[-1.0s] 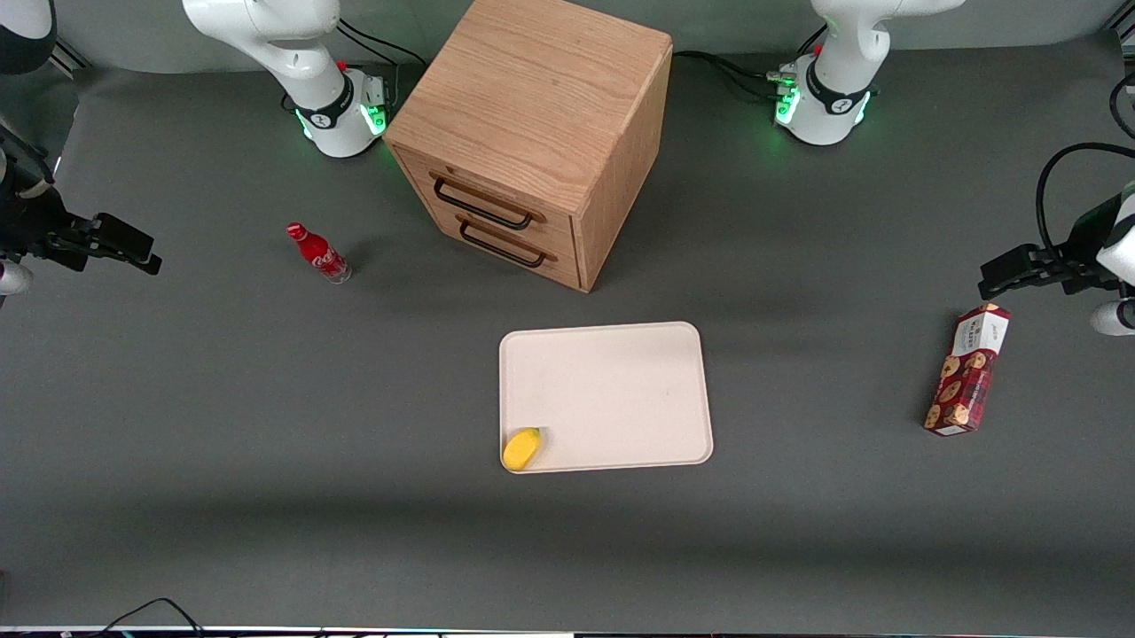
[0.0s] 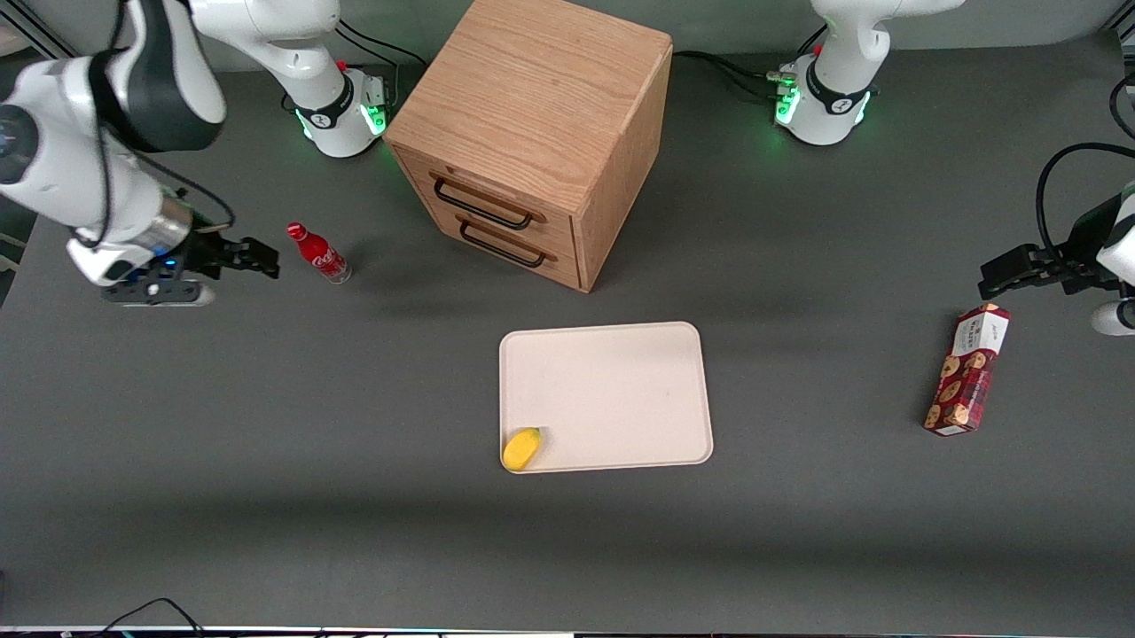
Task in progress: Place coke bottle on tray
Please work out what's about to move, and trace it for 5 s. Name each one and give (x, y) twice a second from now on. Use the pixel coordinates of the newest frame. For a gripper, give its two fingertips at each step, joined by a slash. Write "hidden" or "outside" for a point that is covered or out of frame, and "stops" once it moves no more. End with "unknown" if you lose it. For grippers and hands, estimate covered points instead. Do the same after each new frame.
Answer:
red coke bottle: (321, 255) (321, 255) (321, 255) (321, 255) (321, 255) (321, 255) (305, 262) (359, 280) (413, 299) (459, 320) (492, 347)
gripper: (222, 274)/(276, 274) (276, 267)/(324, 265) (290, 254)/(336, 252) (280, 238)/(327, 236) (284, 237)/(324, 235) (297, 238)/(314, 237) (279, 241)/(296, 241) (223, 215)/(246, 217) (336, 252)/(360, 255) (460, 296)/(482, 299) (507, 346)/(525, 350)

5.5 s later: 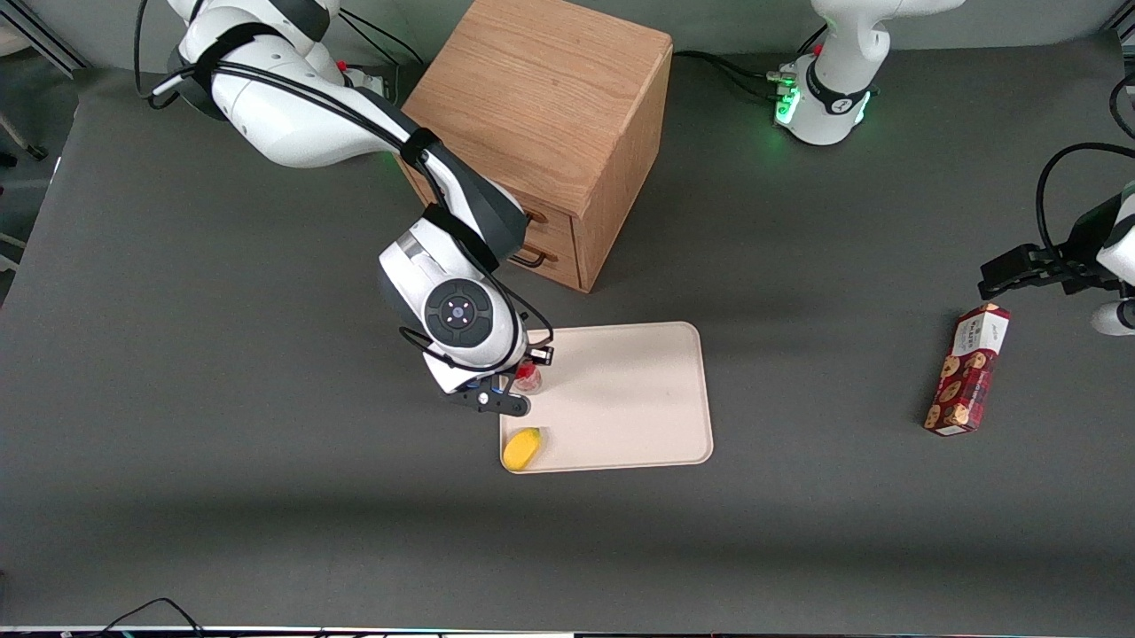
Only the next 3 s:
gripper: (509, 354)/(528, 357) (498, 359)/(534, 365) (429, 350)/(488, 343) (244, 327)/(310, 322) (103, 293)/(169, 287) stops

